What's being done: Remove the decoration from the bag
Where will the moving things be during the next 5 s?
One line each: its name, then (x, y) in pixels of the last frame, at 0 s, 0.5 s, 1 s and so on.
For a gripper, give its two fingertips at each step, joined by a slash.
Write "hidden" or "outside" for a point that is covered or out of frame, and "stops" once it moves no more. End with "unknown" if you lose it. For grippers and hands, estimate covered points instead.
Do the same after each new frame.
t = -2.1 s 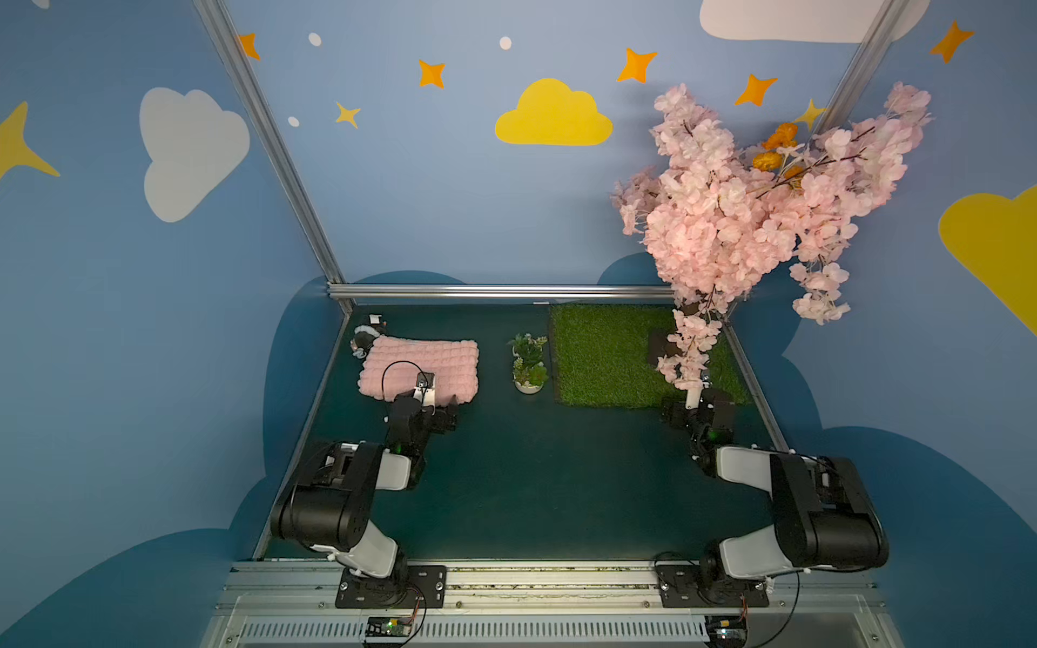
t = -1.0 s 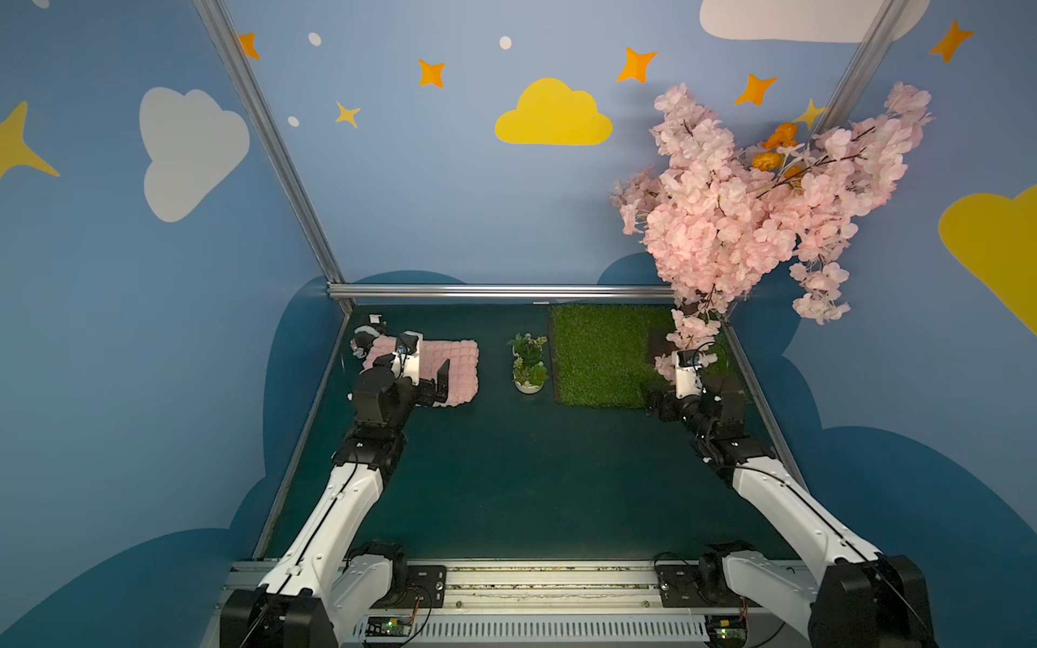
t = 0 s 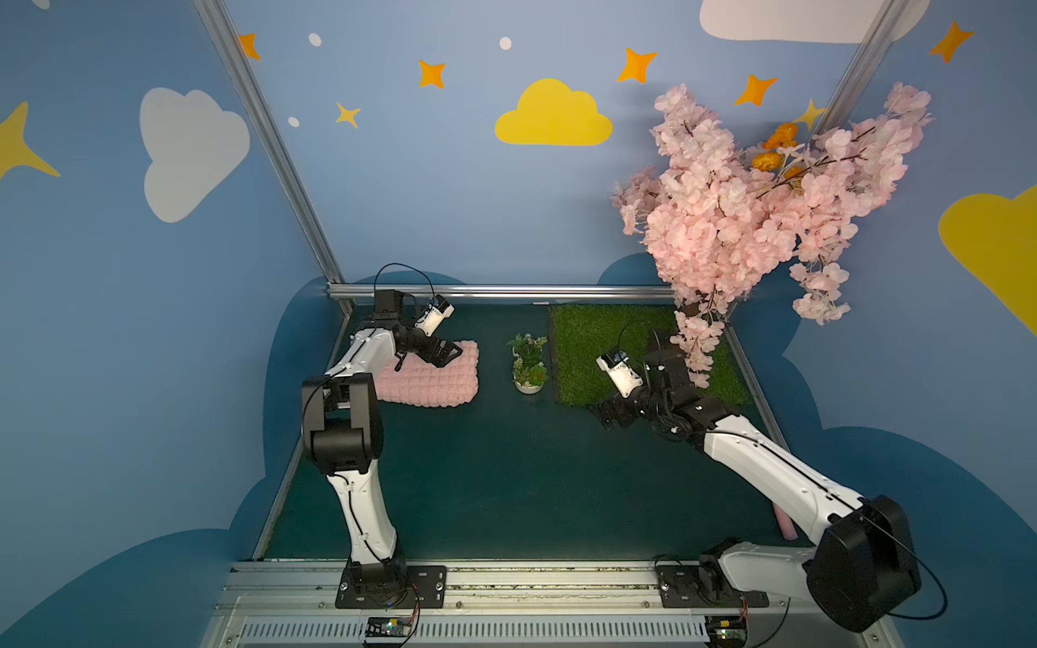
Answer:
pink quilted bag: (420, 371) (420, 371) (422, 373) (427, 373) (436, 377) (459, 399) (482, 451) (490, 459) (486, 462) (477, 465) (473, 470)
grey and black plush charm: (366, 339) (366, 339) (366, 339) (368, 339) (372, 340) (385, 353) (403, 389) (413, 399) stops
left gripper: (463, 350)/(452, 360) (468, 350)/(456, 360) (467, 355)/(458, 361) (461, 351)/(456, 354) (461, 351)/(456, 355) (475, 380)/(471, 385) (496, 440)/(493, 445) (515, 457)/(512, 462) (506, 464)/(503, 469) (495, 468)/(492, 473) (490, 467)/(487, 472)
right gripper: (595, 407)/(604, 424) (586, 407)/(598, 423) (581, 407)/(596, 425) (577, 409)/(592, 427) (573, 404)/(589, 422) (568, 400)/(584, 418) (565, 411)/(580, 430) (557, 439)/(574, 454) (540, 451)/(550, 464) (528, 437)/(536, 452) (521, 440)/(530, 454)

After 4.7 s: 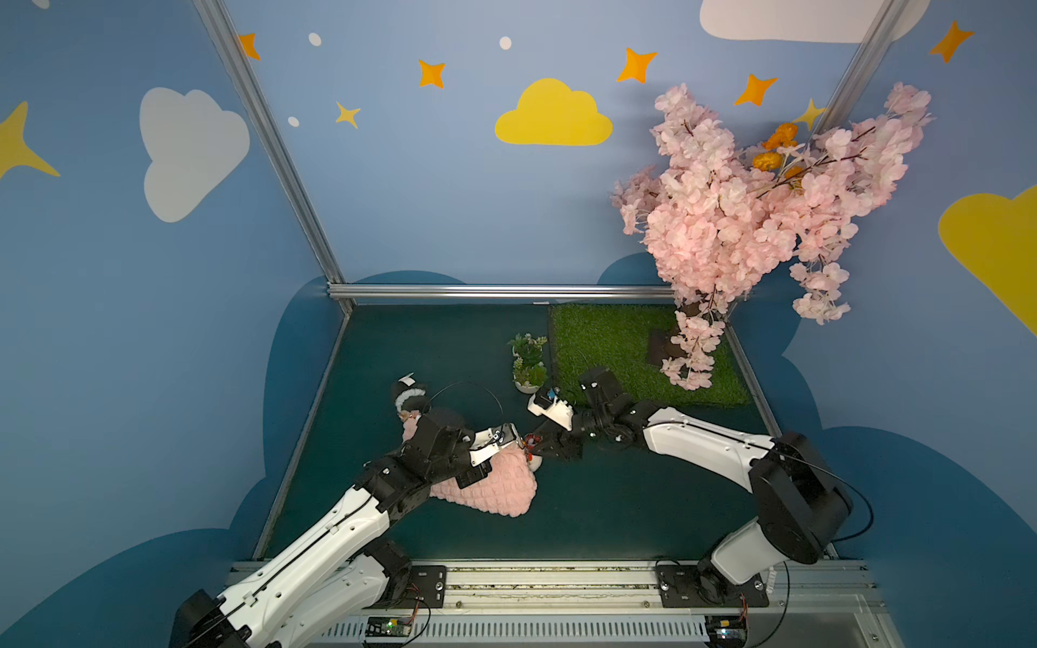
white and red plush charm: (531, 455) (528, 455) (525, 454) (526, 454) (536, 460) (543, 463) (552, 464) stops
left gripper: (491, 468)/(488, 473) (489, 466)/(486, 471) (486, 464)/(483, 469) (485, 459)/(479, 468) (493, 460)/(481, 476) (503, 470)/(488, 480) (520, 468)/(507, 463) (535, 460)/(526, 447) (541, 451)/(539, 440) (545, 451)/(548, 439) (550, 453)/(553, 440)
right gripper: (523, 437)/(533, 452) (520, 441)/(528, 455) (516, 443)/(525, 456) (519, 443)/(526, 454) (529, 446)/(535, 454) (533, 449)/(540, 455) (538, 446)/(543, 451) (542, 443)/(547, 448) (545, 441)/(550, 446) stops

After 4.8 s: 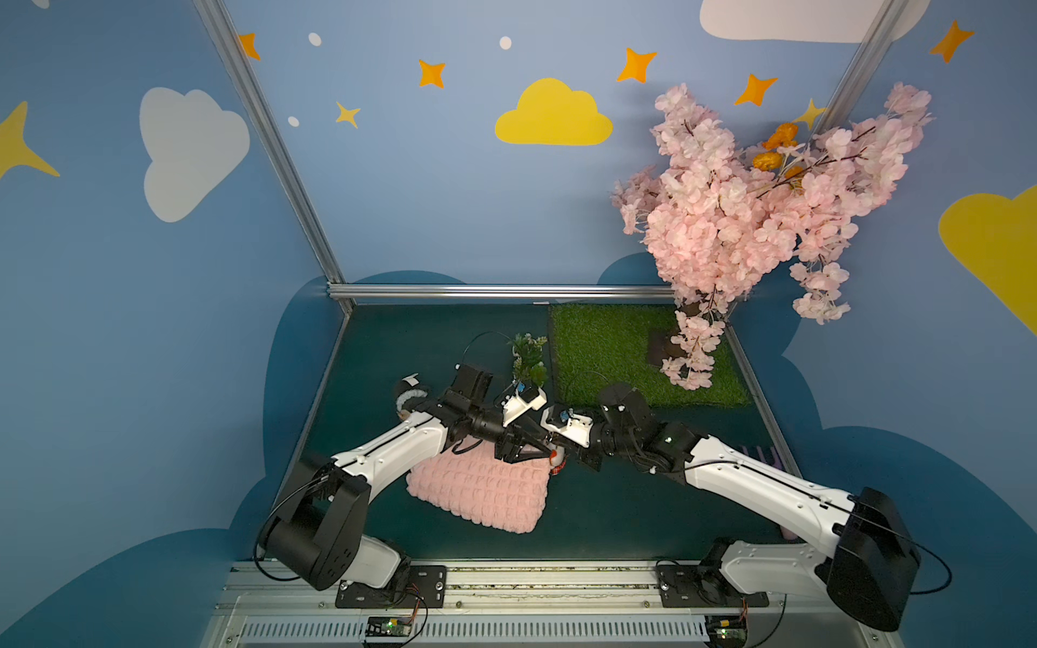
pink quilted bag: (481, 483) (481, 482) (481, 481) (483, 481) (484, 481) (486, 480) (488, 480) (491, 479) (493, 476) (495, 476) (505, 475)
white and red plush charm: (554, 460) (556, 461) (557, 462) (559, 465) (562, 468) (563, 469) (564, 470) (566, 470) (568, 470) (570, 470) (578, 454)
right gripper: (551, 439)/(556, 444) (552, 439)/(557, 444) (553, 439)/(557, 444) (551, 441)/(556, 446) (553, 442)/(557, 447) (555, 444)/(560, 449) (558, 446)/(563, 450) (560, 445)/(564, 450) (562, 444)/(565, 449) (563, 444)/(566, 449) (572, 433)/(575, 438)

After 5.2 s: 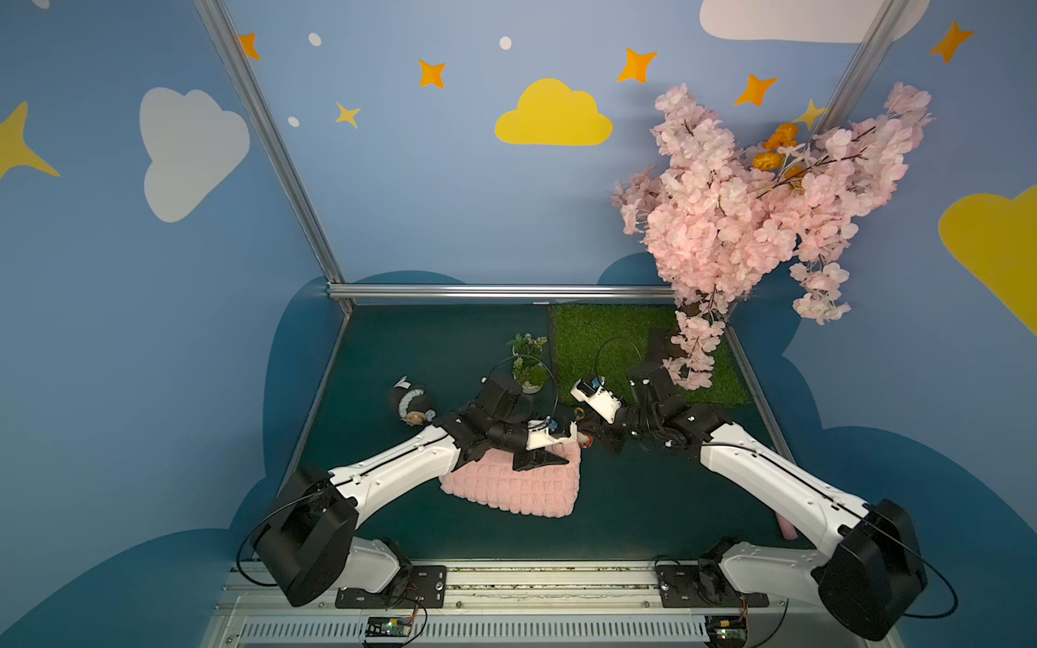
white and red plush charm: (583, 442) (585, 454) (585, 451) (586, 452) (587, 456) (586, 461) stops
left gripper: (569, 462)/(567, 442) (572, 447)/(570, 436) (575, 438)/(575, 429) (577, 435)/(579, 427) (577, 438)/(582, 428) (579, 435)/(583, 428) (574, 440)/(577, 435) (566, 449)/(569, 443) (568, 446)/(571, 441) (566, 447)/(570, 442) (554, 449)/(557, 443)
right gripper: (578, 424)/(582, 429) (575, 424)/(578, 429) (577, 424)/(581, 429) (579, 425)/(583, 430) (581, 428)/(584, 433) (581, 434)/(584, 439) (582, 439)/(585, 444) (585, 439)/(589, 446) (585, 441)/(592, 454) (584, 448)/(592, 461) (579, 444)/(584, 456)

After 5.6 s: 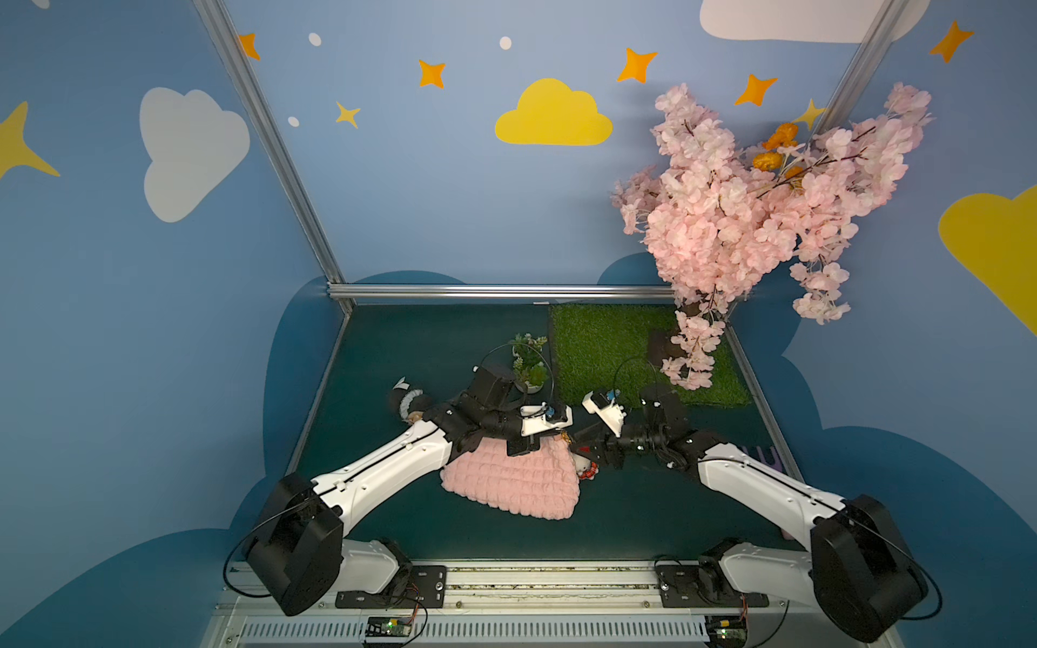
white and red plush charm: (583, 467) (582, 462) (580, 463) (580, 462) (579, 460) (578, 460) (578, 460) (577, 454) (587, 447) (625, 455) (636, 472)
left gripper: (538, 450)/(541, 444) (536, 452)/(540, 445) (533, 450)/(537, 444) (533, 450)/(536, 444) (534, 449)/(538, 443) (538, 449)/(541, 442) (542, 453)/(545, 446) (546, 452)/(549, 446) (551, 448)/(554, 442) (563, 439)/(565, 434) (574, 433)/(576, 428)
right gripper: (572, 439)/(575, 450) (564, 434)/(569, 446) (561, 440)/(564, 449) (561, 441)/(564, 447) (559, 439)/(562, 446) (560, 438)/(564, 444) (562, 437)/(565, 444) (578, 433)/(581, 440) (592, 431)/(596, 438) (618, 439)/(621, 446) (620, 449)/(626, 457)

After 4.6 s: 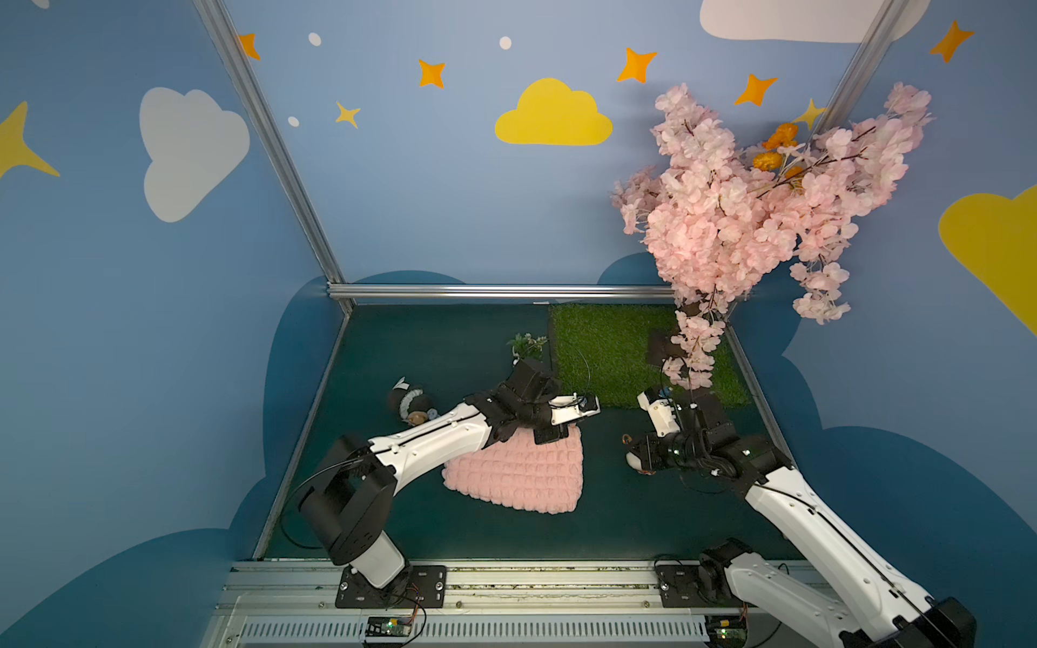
left gripper: (567, 436)/(569, 431) (576, 432)/(577, 427) (579, 427)/(579, 422) (583, 424)/(583, 420) (584, 426)/(586, 420) (585, 428)/(588, 421) (586, 425)/(591, 416) (586, 422)/(594, 411) (598, 427)/(607, 416) (603, 436)/(612, 426) (606, 441)/(614, 431)
right gripper: (625, 442)/(629, 449) (618, 450)/(625, 458) (611, 448)/(619, 456) (609, 446)/(621, 454) (606, 442)/(618, 453) stops

